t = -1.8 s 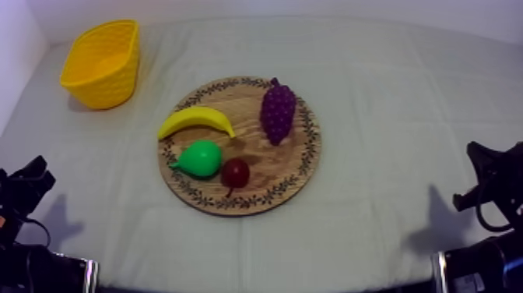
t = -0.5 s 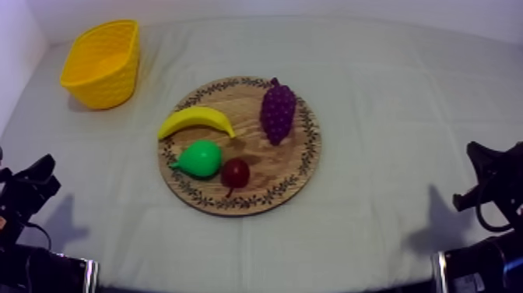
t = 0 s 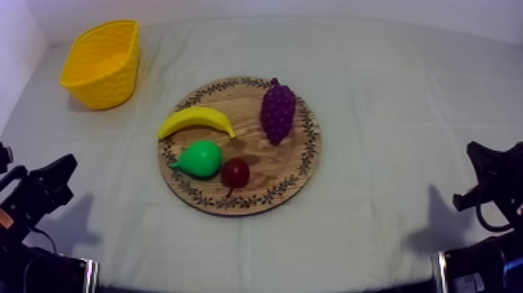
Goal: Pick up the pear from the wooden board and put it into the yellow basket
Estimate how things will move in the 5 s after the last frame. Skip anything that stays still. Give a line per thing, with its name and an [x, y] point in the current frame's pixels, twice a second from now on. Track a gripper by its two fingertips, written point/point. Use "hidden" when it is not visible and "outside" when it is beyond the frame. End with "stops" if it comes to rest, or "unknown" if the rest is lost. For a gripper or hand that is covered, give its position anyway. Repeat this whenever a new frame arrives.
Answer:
robot's left gripper: [73, 161]/[73, 161] [94, 167]/[94, 167] [116, 154]/[116, 154] [141, 124]/[141, 124] [175, 86]/[175, 86] [180, 99]/[180, 100] [172, 108]/[172, 108] [177, 109]/[179, 125] [167, 105]/[172, 150] [173, 108]/[178, 162] [184, 125]/[193, 174]

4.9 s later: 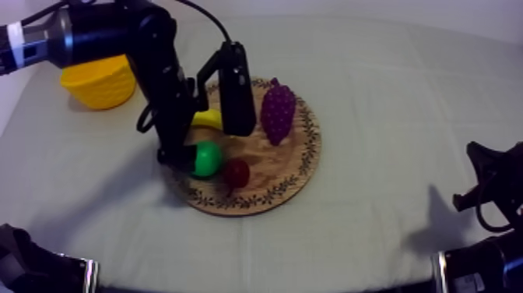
green toy pear: [199, 160] [199, 160] [199, 161] [199, 161] [198, 152] [204, 116] [204, 106] [202, 104] [205, 107] [184, 71] [136, 30]
robot's left gripper: [182, 122]/[190, 172] [192, 135]/[200, 181] [198, 144]/[207, 188] [197, 153]/[207, 184] [195, 149]/[205, 180] [203, 111]/[215, 147] [200, 86]/[222, 119] [190, 99]/[226, 119] [189, 100]/[229, 113] [170, 72]/[207, 79] [125, 32]/[158, 33]

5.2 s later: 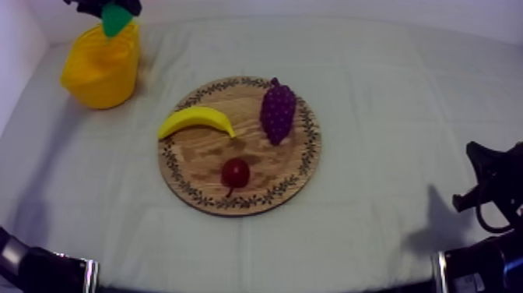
green toy pear: [117, 16] [81, 5] [84, 20] [97, 45] [108, 53] [115, 60] stops
robot's left gripper: [105, 24]/[136, 22] [71, 10]/[99, 6] [75, 24]/[102, 21] [88, 54]/[114, 52] [93, 66]/[117, 64] [88, 70]/[124, 66] [85, 69]/[121, 65] [79, 56]/[117, 51] [68, 49]/[108, 43] [53, 41]/[94, 33] [38, 44]/[77, 35]

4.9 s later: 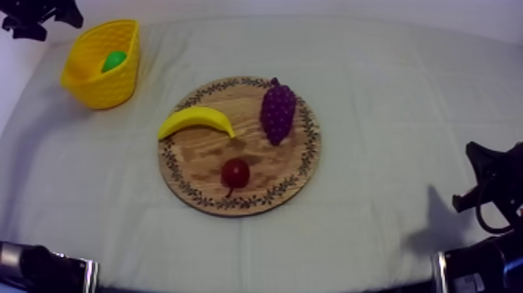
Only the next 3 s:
robot's left gripper: [42, 44]/[81, 34] [28, 54]/[63, 47] [21, 80]/[51, 78] [23, 106]/[47, 107] [28, 134]/[46, 134] [47, 157]/[55, 156] [48, 161]/[49, 161]

